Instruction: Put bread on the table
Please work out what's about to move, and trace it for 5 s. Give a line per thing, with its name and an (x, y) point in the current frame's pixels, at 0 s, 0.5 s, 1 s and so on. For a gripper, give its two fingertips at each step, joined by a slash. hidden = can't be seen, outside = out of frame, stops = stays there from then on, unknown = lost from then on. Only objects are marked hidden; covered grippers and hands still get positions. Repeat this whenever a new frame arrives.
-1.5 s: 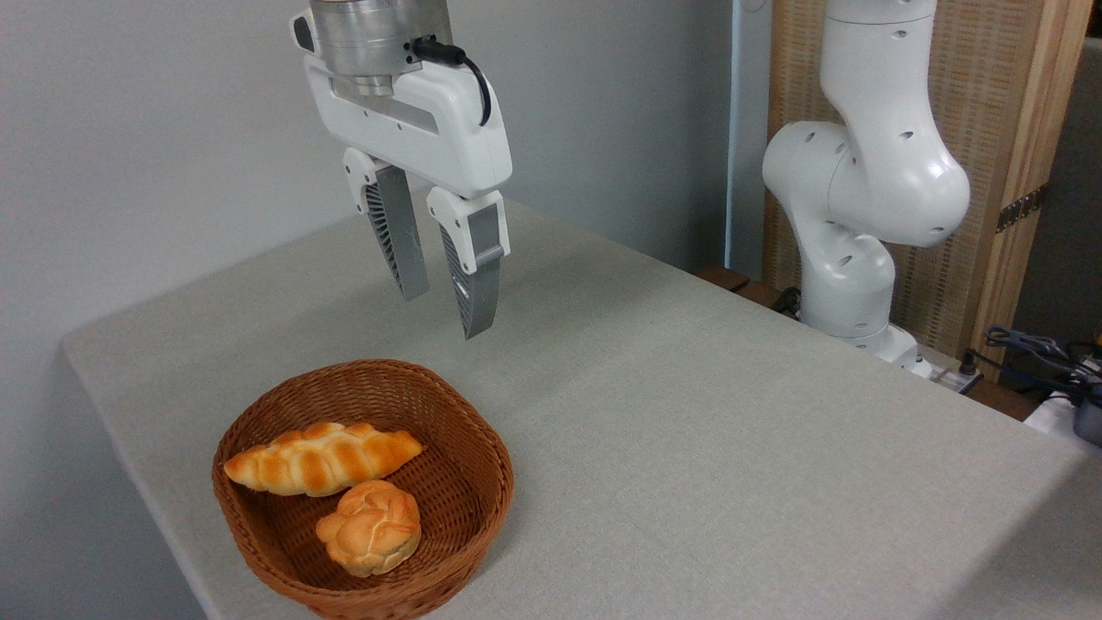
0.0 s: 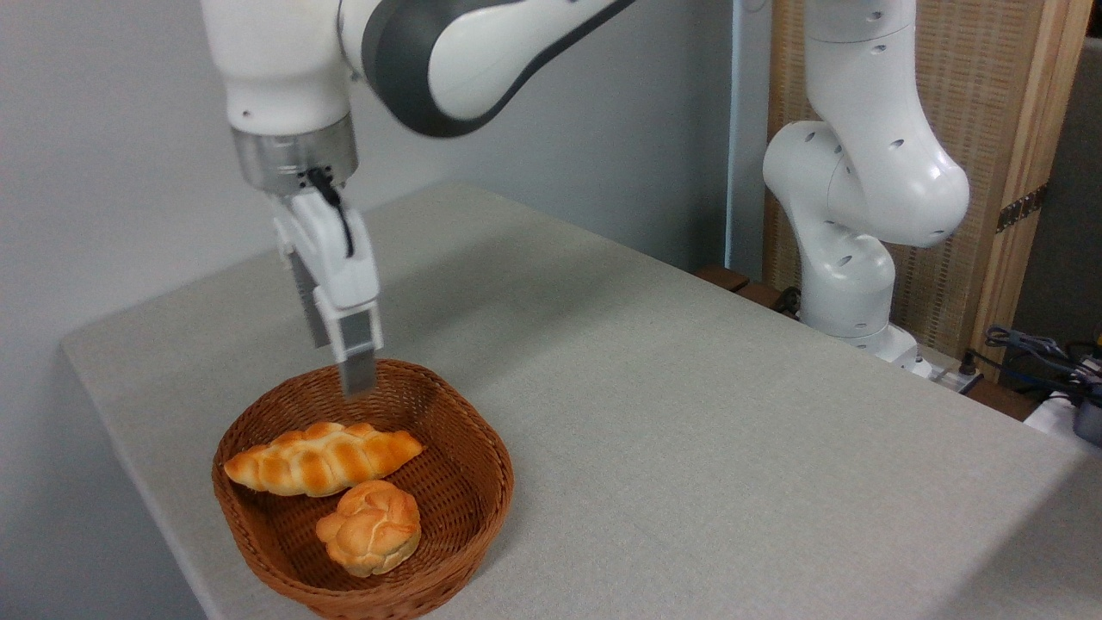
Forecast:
long golden bread roll: (322, 458) (322, 458) (322, 458) (322, 458) (322, 458) (322, 458) (322, 460) (324, 452) (351, 401) (431, 333) (485, 343)
robot gripper: (360, 394)/(327, 344) (333, 446)/(313, 395) (323, 469)/(307, 425) (325, 484)/(309, 440) (324, 489)/(310, 445) (324, 488)/(310, 446) (320, 474)/(314, 456) (321, 460)/(317, 449) (350, 406)/(344, 394) (431, 336)/(421, 326) (486, 347)/(474, 337)

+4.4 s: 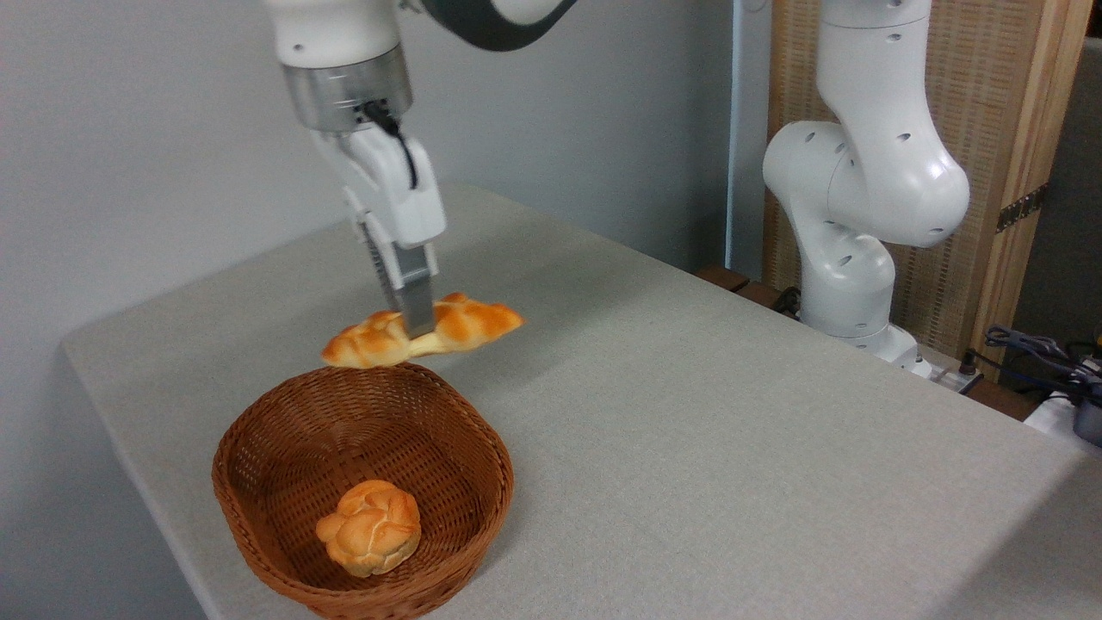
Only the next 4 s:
long golden bread roll: (420, 331) (474, 341) (528, 351) (549, 387) stops
robot gripper: (420, 334)/(410, 324) (475, 345)/(464, 335) (529, 356)/(517, 345) (558, 367)/(523, 338) (542, 355)/(503, 320) (475, 310)/(432, 274) (470, 318)/(422, 281) (464, 326)/(412, 288) (458, 334)/(401, 294)

